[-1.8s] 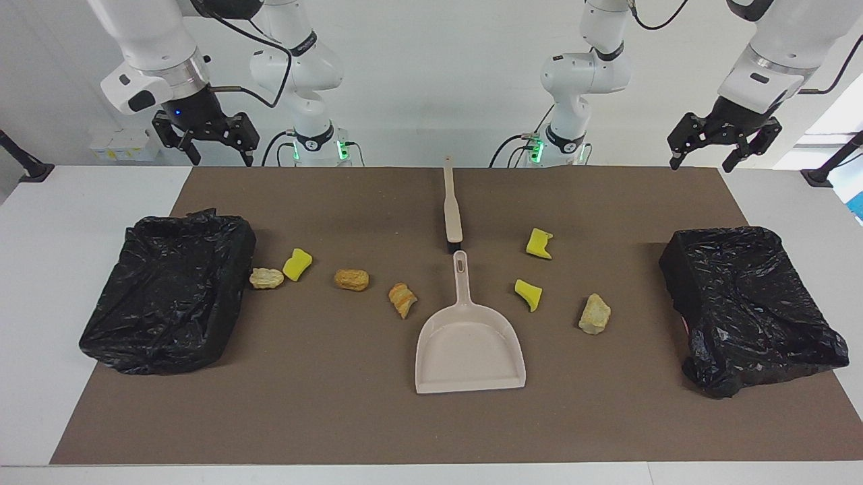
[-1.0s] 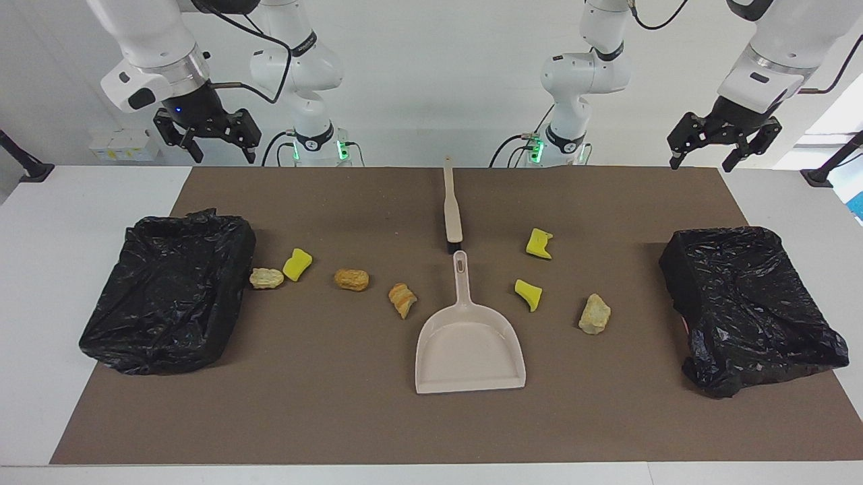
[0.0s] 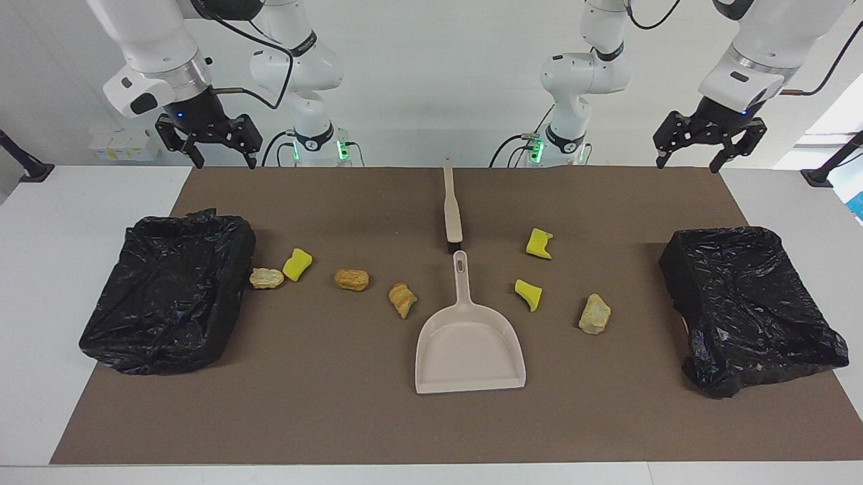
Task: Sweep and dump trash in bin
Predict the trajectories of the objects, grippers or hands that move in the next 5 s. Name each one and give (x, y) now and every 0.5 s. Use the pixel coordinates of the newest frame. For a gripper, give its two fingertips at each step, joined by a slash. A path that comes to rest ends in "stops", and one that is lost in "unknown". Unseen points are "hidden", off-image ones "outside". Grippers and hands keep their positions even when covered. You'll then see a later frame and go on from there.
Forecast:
beige hand brush: (452, 212) (452, 212) (452, 212) (452, 212) (452, 212) hidden hidden hidden hidden hidden (481, 219)
robot's left gripper: (663, 164)/(712, 168) (601, 153)/(649, 163) (544, 152)/(587, 160) (495, 168)/(534, 172) (457, 172)/(492, 175) (436, 180)/(468, 182) (437, 179)/(463, 181) (436, 177)/(458, 178) (438, 174)/(454, 175) (444, 176)/(453, 176) (469, 179)/(478, 178)
robot's right gripper: (203, 165)/(251, 165) (210, 168)/(258, 169) (233, 194)/(280, 192) (275, 236)/(321, 233) (344, 266)/(388, 264) (401, 288)/(443, 285) (446, 283)/(485, 281) (444, 289)/(476, 288) (447, 285)/(470, 284) (448, 283)/(466, 281) (440, 280)/(452, 275)

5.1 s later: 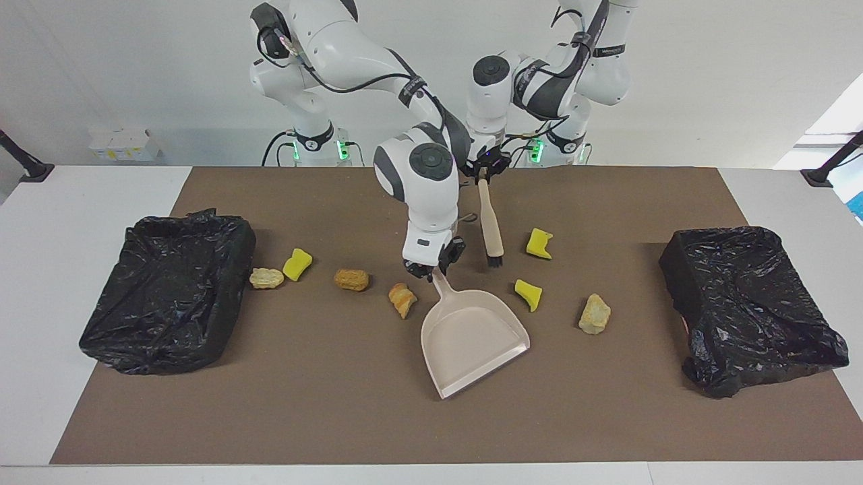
beige dustpan: (471, 333) (437, 309) (434, 275) (437, 265) (433, 261) (431, 257) (437, 257) (444, 257) stops
beige hand brush: (489, 224) (552, 263) (613, 305) (631, 307) (591, 295) (540, 278) (492, 254) (483, 239) (513, 239) (549, 233) (566, 222)
yellow sponge piece: (529, 294) (529, 294) (529, 294) (529, 294) (529, 294) (502, 283) (468, 254) (456, 232) stops
pale bread chunk: (595, 314) (595, 314) (595, 314) (585, 312) (562, 307) (520, 292) (474, 265) (456, 249) stops
robot's left gripper: (476, 184)/(486, 183) (536, 214)/(546, 213) (598, 250)/(610, 250) (631, 258)/(642, 258) (604, 249)/(615, 251) (548, 233)/(558, 236) (497, 209)/(507, 212) (487, 190)/(496, 193) (495, 186)/(505, 187) (533, 185)/(543, 183) (545, 176)/(555, 173)
robot's right gripper: (430, 279)/(442, 274) (385, 257)/(396, 250) (380, 239)/(388, 229) (382, 243)/(386, 233) (378, 242)/(382, 232) (376, 242)/(378, 232) (388, 247)/(391, 237) stops

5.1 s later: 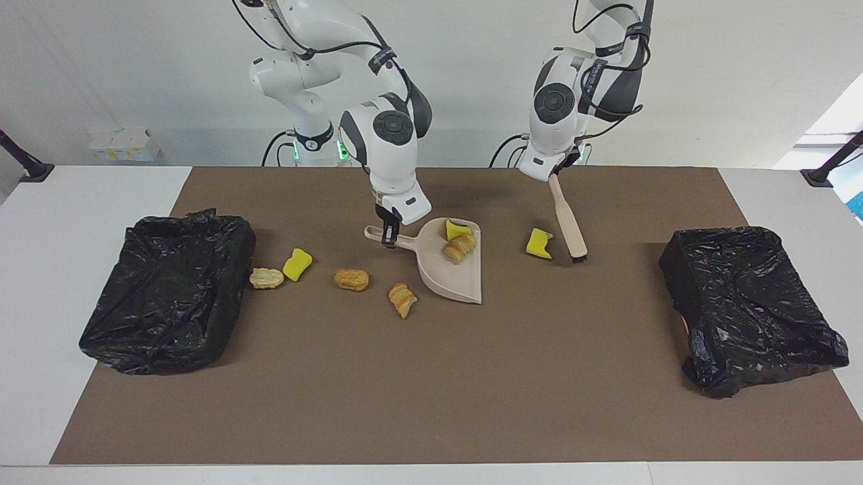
beige dustpan: (444, 257) (444, 257) (447, 257) (448, 257) (448, 257) (448, 257) (448, 257) (449, 257) (431, 261) (395, 258) (334, 257)
beige hand brush: (568, 221) (541, 227) (502, 232) (473, 227) (465, 222) (466, 216) (466, 211) (484, 213) (492, 208) (471, 201) (460, 197)
yellow sponge piece: (457, 230) (457, 230) (456, 231) (445, 233) (444, 233) (444, 233) (445, 233) (446, 234) (430, 234) (392, 230) (332, 229)
yellow and green sponge piece: (539, 244) (528, 245) (487, 250) (461, 248) (456, 248) (458, 252) (463, 257) (465, 257) (450, 259) (415, 256) (355, 254)
pale bread chunk: (458, 248) (459, 248) (457, 247) (443, 250) (440, 251) (440, 251) (442, 251) (442, 251) (427, 252) (390, 251) (330, 250)
robot's left gripper: (545, 176)/(555, 173) (523, 183)/(532, 181) (489, 187)/(499, 187) (463, 181)/(472, 182) (456, 174)/(466, 175) (458, 168)/(467, 169) (459, 160)/(468, 161) (473, 164)/(483, 164) (480, 163)/(490, 162) (455, 160)/(464, 160) (450, 159)/(458, 158)
robot's right gripper: (392, 247)/(394, 237) (392, 247)/(394, 237) (395, 247)/(396, 237) (395, 247)/(397, 237) (394, 248)/(396, 238) (394, 248)/(396, 238) (394, 248)/(396, 238) (395, 248)/(397, 239) (374, 249)/(376, 238) (336, 250)/(339, 238) (265, 253)/(268, 240)

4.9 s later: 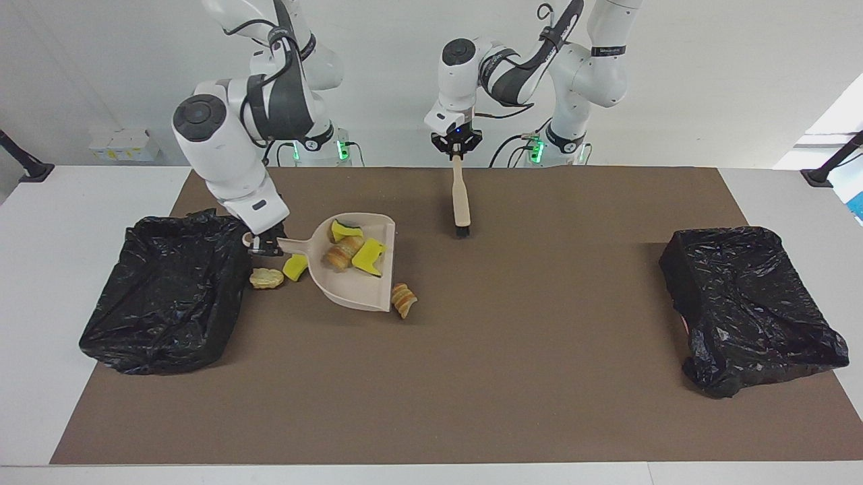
beige dustpan: (347, 259) (286, 250) (220, 247) (160, 249) (124, 253) (104, 259) (101, 255) (119, 255) (153, 262) (194, 279) (241, 298)
yellow sponge piece: (345, 230) (285, 222) (221, 218) (166, 218) (138, 220) (155, 241) (189, 245) (192, 241) hidden (189, 238) (189, 238)
yellow and green sponge piece: (368, 256) (309, 246) (243, 244) (185, 247) (153, 256) (169, 291) (186, 288) (186, 288) hidden hidden (186, 288)
pale bread chunk: (343, 252) (282, 244) (217, 240) (158, 241) (128, 244) (162, 268) (180, 259) (189, 258) hidden hidden (208, 252)
robot's left gripper: (450, 159)/(459, 158) (449, 160)/(458, 159) (445, 166)/(461, 165) (446, 182)/(478, 183) (489, 204)/(526, 206) (562, 196)/(606, 197) (628, 168)/(677, 172) (641, 171)/(691, 176) (649, 168)/(700, 177) (645, 159)/(695, 169) (645, 159)/(695, 169)
robot's right gripper: (280, 254)/(284, 242) (212, 248)/(215, 236) (138, 239)/(143, 227) (71, 235)/(79, 222) (33, 225)/(43, 212) (16, 215)/(30, 202) (13, 209)/(26, 197) (20, 208)/(33, 196) (69, 222)/(82, 210) (118, 233)/(132, 223) (199, 230)/(216, 223)

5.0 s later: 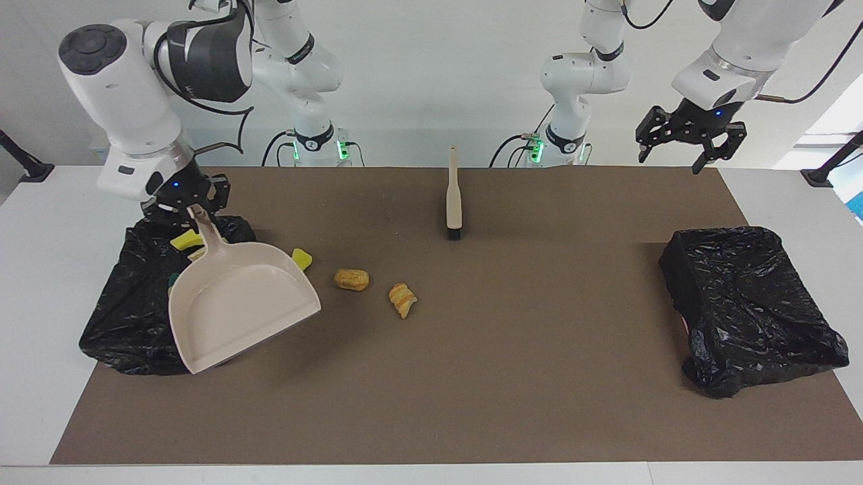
beige dustpan: (237, 298) (303, 296) (396, 290) (438, 299) (463, 307) stops
robot's left gripper: (645, 159)/(695, 168) (645, 159)/(695, 169) (645, 159)/(695, 168) (646, 159)/(695, 168) (645, 159)/(695, 169) (645, 159)/(695, 169) (644, 159)/(694, 169) (602, 186)/(650, 197) (527, 226)/(569, 236) (478, 256)/(516, 263) (464, 255)/(498, 260)
robot's right gripper: (194, 230)/(211, 224) (279, 223)/(295, 220) (382, 220)/(397, 220) (432, 233)/(446, 233) (461, 250)/(473, 250) (453, 249)/(482, 250) (440, 212)/(478, 214) (443, 178)/(478, 180) (434, 166)/(466, 168) (439, 162)/(462, 164) (447, 167)/(456, 167)

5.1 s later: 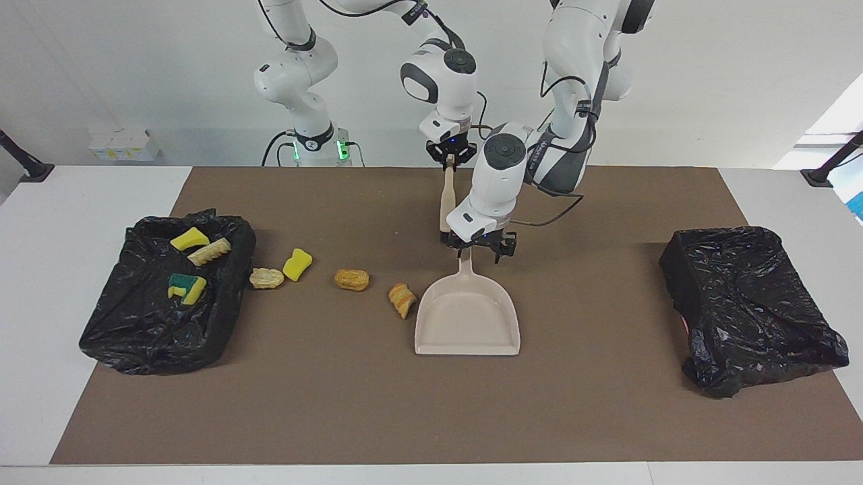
beige dustpan: (467, 311) (467, 311) (466, 311) (460, 311) (462, 304) (460, 295) (468, 292) (474, 284) (465, 271) (462, 266) (460, 265)
beige hand brush: (448, 202) (419, 208) (377, 212) (292, 238) (260, 257) (257, 266) (280, 269) (341, 263) (324, 253) (323, 239) (337, 246)
yellow sponge piece: (297, 264) (297, 264) (297, 264) (297, 264) (297, 264) (297, 264) (302, 263) (357, 248) stops
pale oval pastry: (267, 278) (267, 278) (267, 278) (267, 278) (266, 277) (262, 276) (274, 277) (339, 276) (349, 275) stops
golden bread roll: (352, 279) (352, 279) (352, 279) (352, 279) (352, 279) (352, 279) (353, 279) (370, 280) (381, 279) stops
robot's left gripper: (461, 256)/(496, 260) (455, 256)/(489, 261) (452, 254)/(482, 258) (461, 258)/(473, 259) (471, 246)/(483, 249) (489, 243)/(500, 249) (509, 248)/(518, 256) (522, 250)/(528, 260) (513, 242)/(518, 252) stops
robot's right gripper: (446, 169)/(455, 169) (425, 170)/(434, 172) (390, 165)/(399, 167) (299, 188)/(310, 191) (259, 211)/(269, 213) (259, 221)/(269, 223) (281, 226)/(291, 228) (341, 223)/(351, 222) (331, 207)/(342, 208) (330, 192)/(339, 194) (342, 204)/(351, 206)

